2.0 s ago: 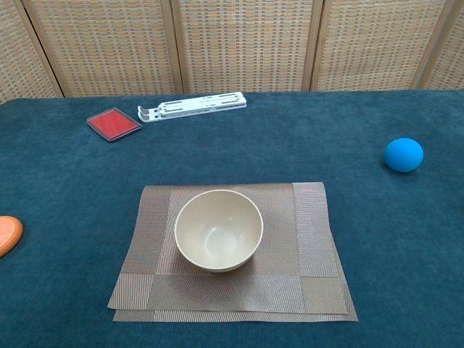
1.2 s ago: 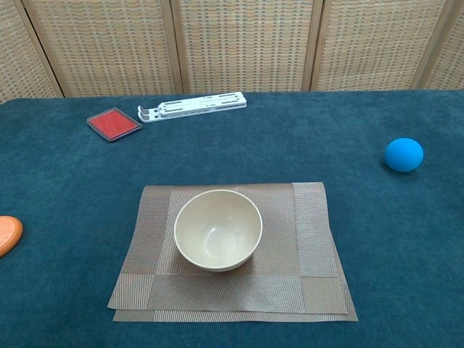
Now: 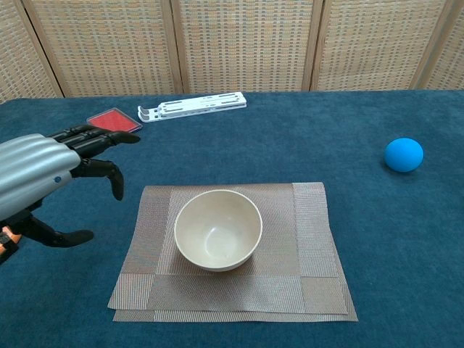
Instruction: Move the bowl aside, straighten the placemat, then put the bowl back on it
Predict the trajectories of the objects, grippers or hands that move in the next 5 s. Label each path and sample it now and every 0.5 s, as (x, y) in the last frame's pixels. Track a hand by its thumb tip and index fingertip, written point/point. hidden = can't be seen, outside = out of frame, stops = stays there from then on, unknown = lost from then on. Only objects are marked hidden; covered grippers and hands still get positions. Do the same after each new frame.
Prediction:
beige bowl: (218, 231) (218, 231) (218, 231) (185, 194) (68, 157) (13, 167) (2, 179) stops
left robot hand: (91, 235)/(119, 198) (149, 254)/(176, 225) (176, 254)/(187, 244) (150, 221)/(156, 215) (41, 187)/(43, 181) outside outside outside (21, 216)/(49, 173) (74, 276)/(115, 229) (96, 304)/(145, 251)

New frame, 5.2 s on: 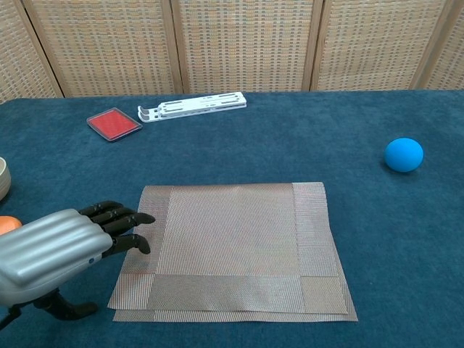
brown woven placemat: (233, 253) (240, 250) (247, 246) (248, 245) (249, 244) (249, 244) (248, 244) (245, 240) (241, 227) (235, 196) (228, 188)
left robot hand: (96, 307)/(147, 252) (120, 300)/(169, 247) (134, 290)/(174, 250) (139, 284)/(174, 252) (142, 280)/(169, 257) (141, 279)/(153, 269) (140, 270)/(143, 267) (140, 206)/(143, 202) (141, 121)/(144, 116) (143, 83)/(145, 75) (137, 97)/(142, 70)

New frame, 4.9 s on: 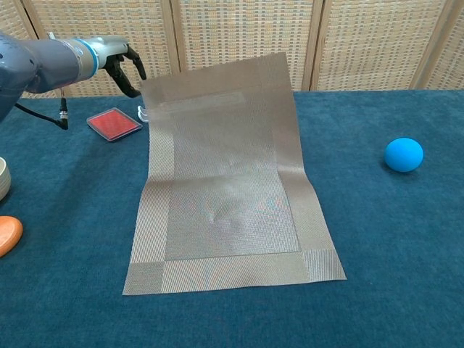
brown woven placemat: (228, 181) (228, 207) (228, 207) (228, 207) (228, 207) (228, 207) (228, 207) (228, 207) (227, 206) (226, 203) (225, 203)
left robot hand: (139, 94)/(144, 78) (114, 107)/(124, 42) outside outside outside outside outside outside outside outside outside
right robot hand: outside outside outside outside (401, 291)/(358, 181) (359, 287)/(325, 186) (336, 288)/(306, 195) (329, 289)/(301, 199) (324, 279)/(298, 204) (317, 262)/(297, 213) (316, 257)/(313, 238)

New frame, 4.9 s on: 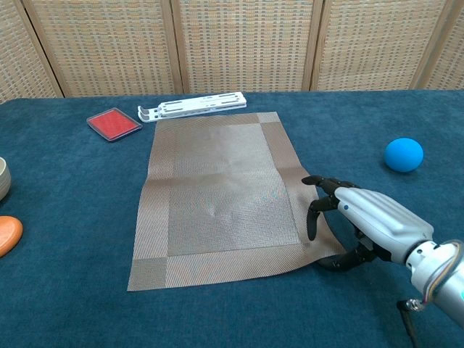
brown woven placemat: (225, 203) (225, 201) (229, 198) (286, 216) (348, 215) (363, 200) (365, 197) stops
left robot hand: outside outside outside outside outside outside (26, 152)/(55, 69) (119, 148)/(153, 85) (169, 171)/(203, 121) (195, 186)/(229, 140) (210, 189)/(239, 153)
right robot hand: (317, 260)/(312, 239) (311, 244)/(316, 236) (320, 239)/(323, 231) (416, 224)/(417, 214) outside outside outside outside outside outside outside

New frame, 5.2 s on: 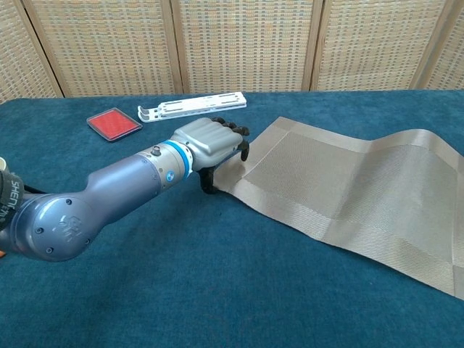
brown woven placemat: (365, 197) (368, 196) (359, 198) (339, 203) (311, 217) (293, 228) (280, 234) (268, 236) stops
blue ball: hidden hidden hidden (395, 147) (376, 144) (372, 138) (379, 134) (386, 136) (389, 137) (390, 137) (392, 138)
left robot hand: (216, 190)/(244, 159) (228, 179)/(252, 156) (221, 162)/(234, 151) (192, 151)/(199, 146) (164, 203)/(173, 200) (144, 233)/(154, 231) (118, 240)/(140, 221) (66, 252)/(129, 178) outside outside outside

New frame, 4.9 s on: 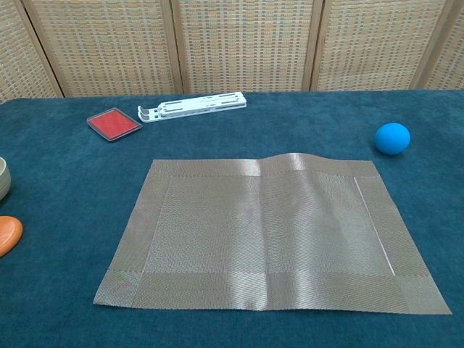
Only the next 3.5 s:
beige bowl: (2, 178) (2, 178) (6, 175) (30, 156) (144, 160) (233, 182) (258, 198) (260, 203)
left robot hand: outside outside outside (10, 186)/(9, 178) (117, 188)/(119, 182) (201, 208)/(204, 202) (213, 220)/(228, 193) (193, 220)/(227, 164)

